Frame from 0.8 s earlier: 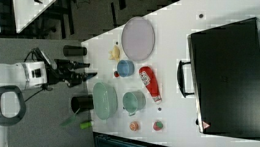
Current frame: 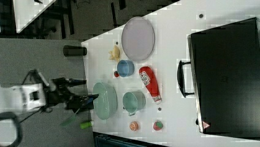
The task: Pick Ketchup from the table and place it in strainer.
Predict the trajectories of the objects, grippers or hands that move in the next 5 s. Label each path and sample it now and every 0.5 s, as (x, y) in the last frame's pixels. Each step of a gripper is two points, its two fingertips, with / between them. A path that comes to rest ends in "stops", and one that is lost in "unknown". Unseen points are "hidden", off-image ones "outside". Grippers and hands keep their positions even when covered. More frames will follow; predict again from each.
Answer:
red ketchup bottle: (150, 83) (150, 83) (150, 83) (150, 83) (148, 82) (146, 81) (137, 80) (111, 82) (98, 90) (89, 100) (95, 100)
robot gripper: (99, 95)/(87, 82) (125, 90)/(118, 86) (140, 86)/(134, 85) (150, 81)/(144, 80) (152, 81)/(146, 80) (152, 82)/(146, 81) (145, 83)/(140, 82) (118, 85)/(112, 84) (105, 93)/(100, 93) (95, 104)/(92, 102) (100, 104)/(96, 103)

